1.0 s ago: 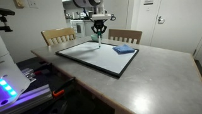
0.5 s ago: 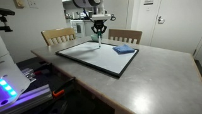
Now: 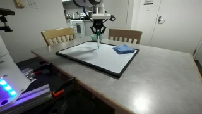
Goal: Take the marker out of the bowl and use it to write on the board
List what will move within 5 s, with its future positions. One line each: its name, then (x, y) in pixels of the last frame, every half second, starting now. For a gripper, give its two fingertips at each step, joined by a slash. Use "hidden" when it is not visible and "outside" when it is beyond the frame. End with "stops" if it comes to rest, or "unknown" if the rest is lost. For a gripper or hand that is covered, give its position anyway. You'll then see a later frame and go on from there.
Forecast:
white marker with green cap: (98, 39) (97, 39) (96, 39) (94, 40) (93, 39) (91, 39) (91, 39) (92, 39) (91, 38) (91, 38) (92, 36)
gripper: (100, 38)/(98, 38) (99, 39)/(97, 39) (97, 39)/(95, 39) (96, 39)/(94, 39) (94, 39)/(92, 39) (92, 39)/(90, 38) (92, 38)/(90, 38) (93, 38)/(91, 38) (93, 37)/(91, 37) (92, 37)/(90, 37) (93, 35)/(91, 35)

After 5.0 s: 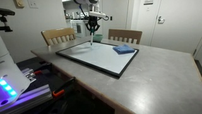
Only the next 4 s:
white marker with green cap: (92, 36) (94, 31) (96, 28) (96, 27) (96, 31) (97, 34) (97, 36) (98, 37) (98, 37)
gripper: (93, 35)/(91, 35) (94, 31)/(93, 31) (97, 27)/(95, 27) (96, 24)/(95, 25) (96, 29)/(95, 29) (98, 31)/(97, 32) (98, 33)/(96, 33) (99, 31)/(95, 33) (94, 26)/(87, 27)

